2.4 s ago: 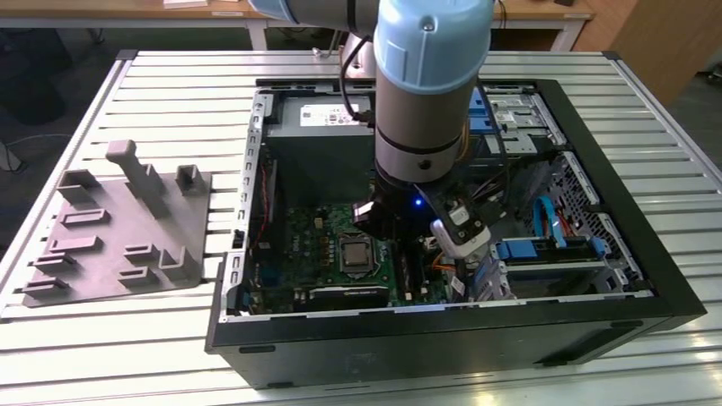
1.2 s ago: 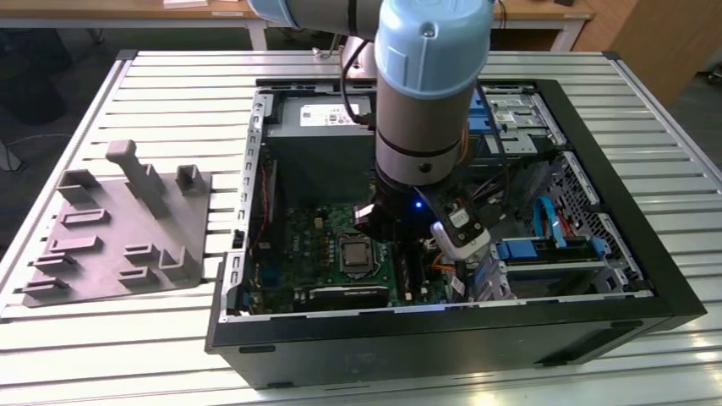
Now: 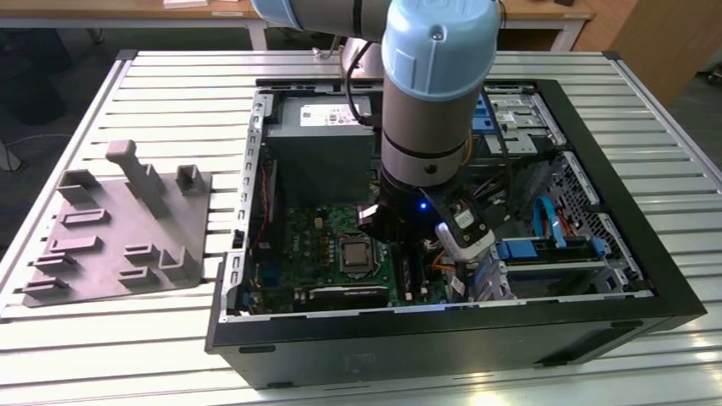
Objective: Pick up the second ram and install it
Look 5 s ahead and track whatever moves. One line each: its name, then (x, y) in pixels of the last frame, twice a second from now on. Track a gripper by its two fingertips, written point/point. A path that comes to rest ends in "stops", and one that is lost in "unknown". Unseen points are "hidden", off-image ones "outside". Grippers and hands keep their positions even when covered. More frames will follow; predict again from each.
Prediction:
gripper: (412, 252)/(409, 252) (412, 252)/(409, 252) (413, 252)/(409, 252) (417, 252)/(404, 253) (418, 248)/(405, 250) (420, 243)/(406, 244) (421, 237)/(407, 238) (415, 232)/(414, 232) stops

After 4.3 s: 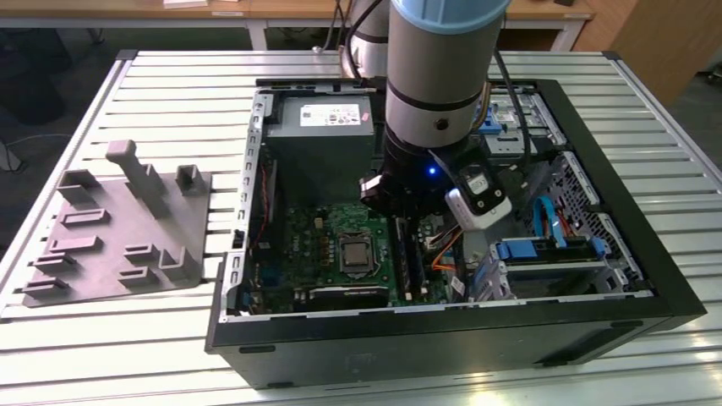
gripper: (415, 231)/(415, 231) (415, 231)/(415, 231) (414, 230)/(414, 230) (412, 225)/(411, 225) (408, 215)/(408, 215) (406, 211)/(406, 211) (402, 211)/(402, 211) stops

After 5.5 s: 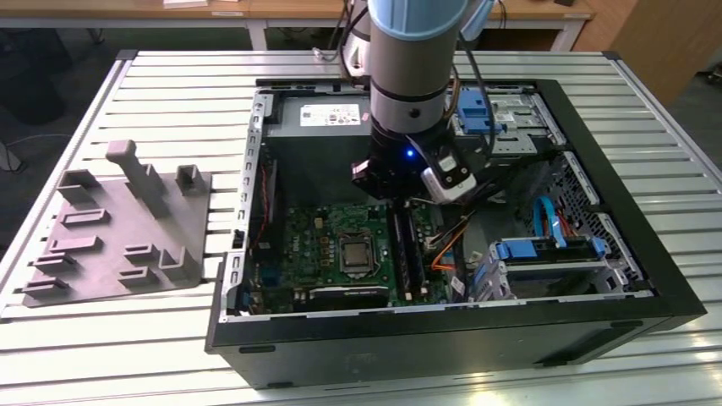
gripper: (401, 212)/(401, 212) (401, 214)/(401, 215) (403, 225)/(403, 225) (405, 236)/(405, 236) (407, 248)/(407, 248) (409, 259)/(409, 259) (409, 265)/(409, 265) (410, 267)/(409, 267) (410, 265)/(410, 265) (411, 260)/(410, 260) (409, 247)/(409, 247)

